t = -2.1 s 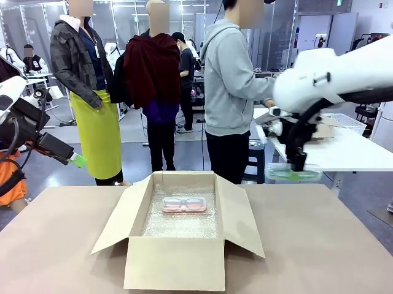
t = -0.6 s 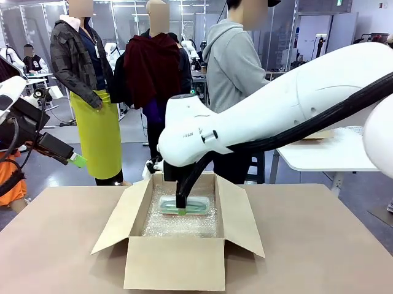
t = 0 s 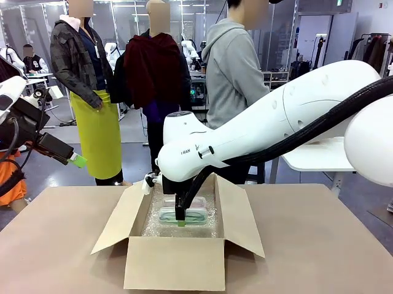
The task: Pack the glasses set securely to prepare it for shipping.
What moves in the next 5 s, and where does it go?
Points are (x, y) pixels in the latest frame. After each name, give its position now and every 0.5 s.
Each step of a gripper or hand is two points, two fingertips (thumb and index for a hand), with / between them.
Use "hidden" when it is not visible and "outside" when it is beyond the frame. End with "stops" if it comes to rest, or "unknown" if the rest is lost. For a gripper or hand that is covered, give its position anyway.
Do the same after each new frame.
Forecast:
robot's right gripper: (189, 212)/(187, 226) (190, 209)/(188, 226) (190, 208)/(188, 225) (190, 208)/(188, 225) (190, 208)/(188, 225) (190, 205)/(187, 222) (210, 178)/(203, 192) (260, 177)/(244, 187) (317, 171)/(294, 175) (324, 170)/(300, 173) (323, 170)/(299, 173)

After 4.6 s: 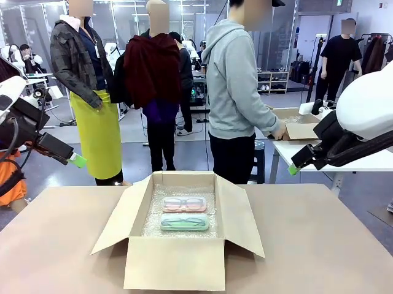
robot's left gripper: (91, 166)/(78, 162) (91, 169)/(78, 167) (78, 183)/(67, 195) (87, 189)/(83, 207) (91, 192)/(89, 209) (97, 197)/(95, 215) (105, 206)/(103, 224) (115, 211)/(113, 229) (120, 218)/(120, 222) (110, 211)/(111, 216) (109, 212)/(109, 212)

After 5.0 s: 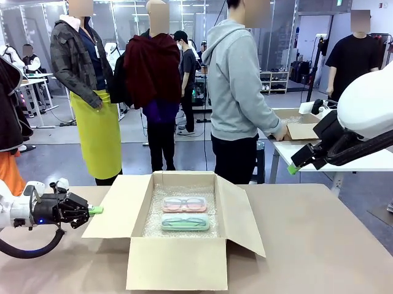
green glasses case: (185, 222) (185, 222) (174, 221) (154, 222) (118, 224) (93, 227) (82, 228) stops
pink glasses case: (185, 205) (185, 205) (174, 204) (156, 204) (122, 206) (100, 208) (90, 209) stops
cardboard box lined with bubble wrap: (178, 225) (178, 225) (165, 225) (143, 225) (102, 229) (76, 232) (64, 233) stops
cardboard box lined with bubble wrap: (297, 124) (297, 124) (297, 124) (297, 124) (297, 124) (295, 123) (290, 117) (284, 111) (276, 118) (245, 149) (219, 181)
hand on the left: (287, 128)/(282, 138) (287, 128)/(282, 138) (287, 128)/(282, 138) (287, 128)/(282, 138) (286, 128)/(282, 138) (284, 125)/(278, 134) (278, 116)/(271, 124) (269, 108)/(265, 118) (248, 112)/(250, 126) (189, 135)/(187, 151) (172, 150)/(169, 161)
hand on the right: outside outside outside outside outside outside outside (283, 99)/(292, 99) (284, 104)/(291, 105) (267, 131)/(272, 134) (248, 150)/(253, 154)
robot's left gripper: (109, 212)/(109, 212) (109, 214)/(109, 214) (107, 212)/(107, 213) (78, 211)/(78, 211) (34, 213)/(34, 213) outside outside outside outside outside outside

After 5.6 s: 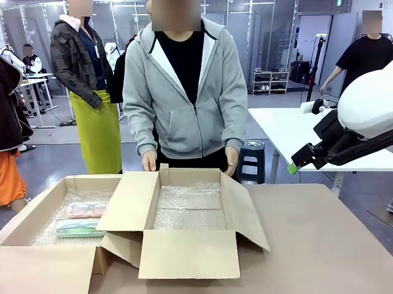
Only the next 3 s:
hand on the left: (153, 169)/(149, 173) outside outside (220, 167)/(215, 173) (256, 159)/(250, 165) (259, 164)/(249, 169) (266, 166)/(257, 172)
hand on the right: (226, 173)/(230, 177) (235, 157)/(238, 162) (242, 147)/(243, 153) (244, 145)/(244, 151) outside outside outside
robot's left gripper: outside (7, 147)/(14, 157) (27, 135)/(35, 122) (46, 158)/(47, 139) stops

